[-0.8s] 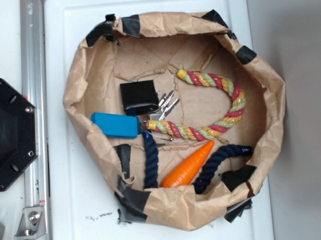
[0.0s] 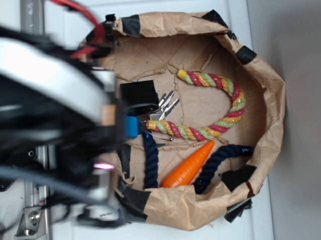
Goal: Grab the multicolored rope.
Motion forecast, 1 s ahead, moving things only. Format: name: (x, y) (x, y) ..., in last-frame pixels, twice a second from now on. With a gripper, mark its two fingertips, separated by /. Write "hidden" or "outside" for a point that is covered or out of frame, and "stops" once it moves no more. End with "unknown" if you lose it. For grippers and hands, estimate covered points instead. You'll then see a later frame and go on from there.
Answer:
orange toy carrot: (188, 167) (188, 167) (192, 175)
robot gripper: (90, 182)/(90, 107) (161, 155)/(162, 95) (183, 166)/(186, 106)

